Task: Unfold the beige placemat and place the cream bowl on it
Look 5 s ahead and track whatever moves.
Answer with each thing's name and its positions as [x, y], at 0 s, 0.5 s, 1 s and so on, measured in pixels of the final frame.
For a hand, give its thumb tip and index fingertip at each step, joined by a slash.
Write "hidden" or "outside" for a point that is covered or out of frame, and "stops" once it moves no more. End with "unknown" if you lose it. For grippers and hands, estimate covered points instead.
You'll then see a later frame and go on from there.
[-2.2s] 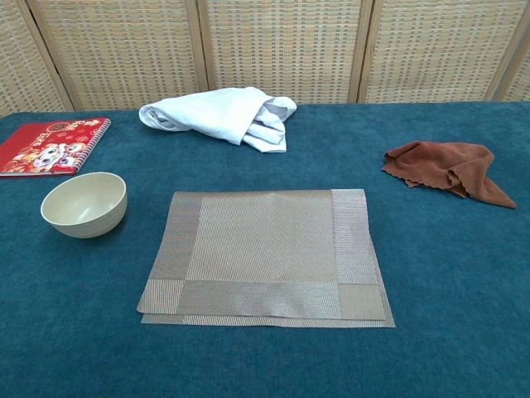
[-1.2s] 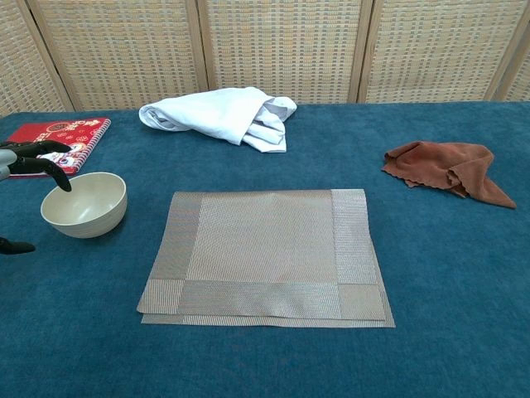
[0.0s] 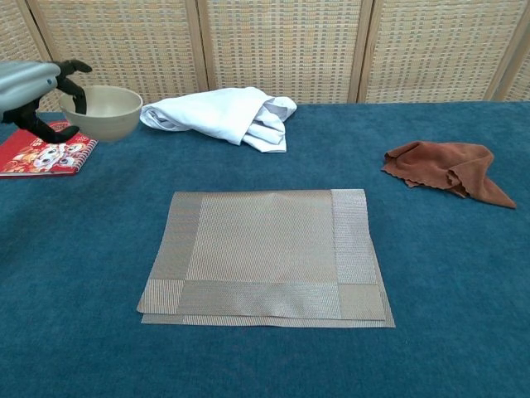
cream bowl: [101, 112] [114, 107] [127, 143] stops
left robot hand: [77, 129]/[81, 114] [96, 119]/[101, 100] [117, 159]/[129, 118] [118, 156]/[135, 109] [129, 231]/[137, 213] [137, 286]/[152, 269] [137, 314]/[159, 296] [136, 313]/[155, 298] [145, 307]/[155, 300] [148, 297]/[153, 298] [149, 285]/[154, 286]

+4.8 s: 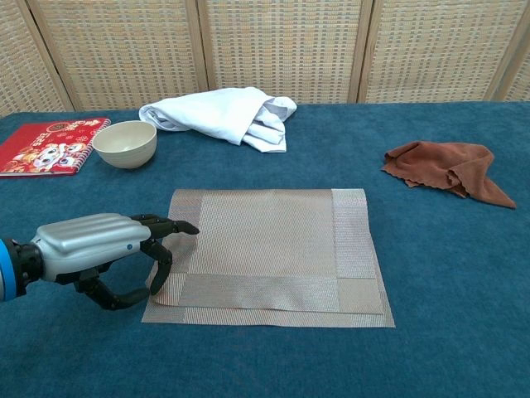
beige placemat: [268, 260] [267, 260] [266, 265] [249, 290] [245, 290] [245, 246] [239, 240] [233, 254] stops
left robot hand: [148, 292]/[153, 293] [150, 275]/[154, 276] [142, 269]/[147, 272] [140, 298]/[147, 301] [175, 167]/[181, 165] [167, 107]/[171, 104] [159, 103]/[161, 100] [159, 94]/[151, 70] [149, 66]/[121, 7] outside outside

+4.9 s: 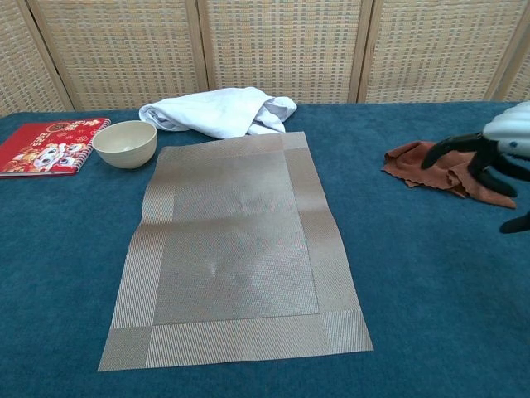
right robot hand: [502, 229]/[424, 167] [421, 316]/[347, 272] [409, 362]/[339, 320] [388, 354]/[323, 316] [377, 354]/[312, 318] [359, 346]/[296, 308] [349, 335]/[289, 296] [343, 322]/[284, 285] [328, 302]/[282, 278] [319, 290]/[305, 285] [338, 279]/[333, 280]

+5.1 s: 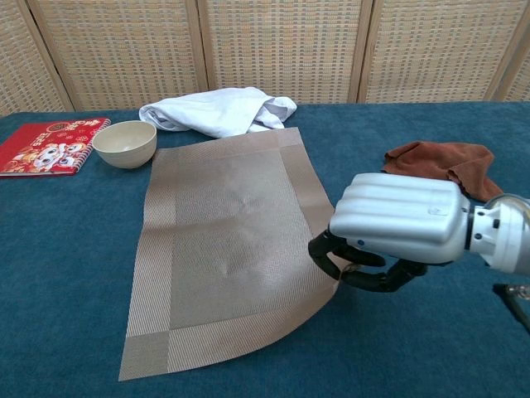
beige placemat: [232, 250] [343, 275] [388, 270] [382, 276] [382, 276] [382, 276] [382, 276] [382, 276] [382, 276] [381, 274] [379, 267]
left robot hand: outside outside outside outside [17, 158]/[40, 57] [79, 172]/[133, 72] [134, 226]/[203, 145] [160, 258]/[217, 201] [177, 266]/[220, 223] [188, 257]/[224, 221] [194, 242]/[223, 222]
right robot hand: [343, 277]/[339, 278] [482, 264]/[477, 260] [502, 190]/[494, 189] [465, 162]/[370, 160] [484, 114]/[388, 76] outside outside outside outside outside outside

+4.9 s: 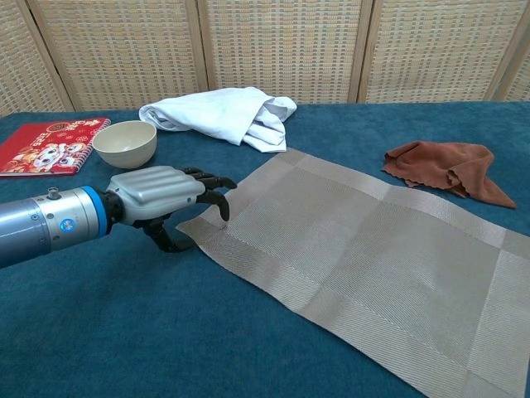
beige placemat: [379, 267] [377, 268] [369, 269] [326, 274] [280, 292] [296, 304] [304, 301] [294, 303] [288, 304] stops
left robot hand: [194, 243]/[226, 220] [197, 237]/[211, 232] [191, 230]/[197, 232] [140, 247]/[146, 249] [93, 308]/[100, 310] [123, 353]/[134, 352] [136, 364]/[148, 365] [120, 385]/[175, 316] [96, 340]/[169, 235] [66, 214]/[116, 126] [67, 152]/[91, 94]

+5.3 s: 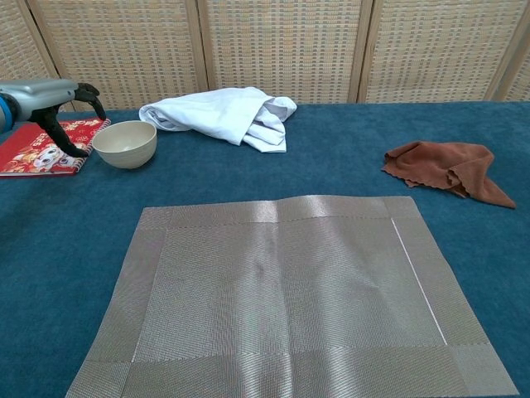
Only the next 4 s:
cream bowl: [125, 144] [125, 144] [132, 142] [176, 109] [259, 154] [279, 242] [275, 267] [269, 272] [268, 272]
left robot hand: [86, 154]/[104, 119] [114, 170]/[124, 149] [121, 158]/[123, 143] [159, 128]/[163, 110] [225, 175]/[232, 159] [233, 261]/[241, 251] [229, 287]/[259, 259] [202, 229]/[254, 137] [70, 169]/[89, 72]

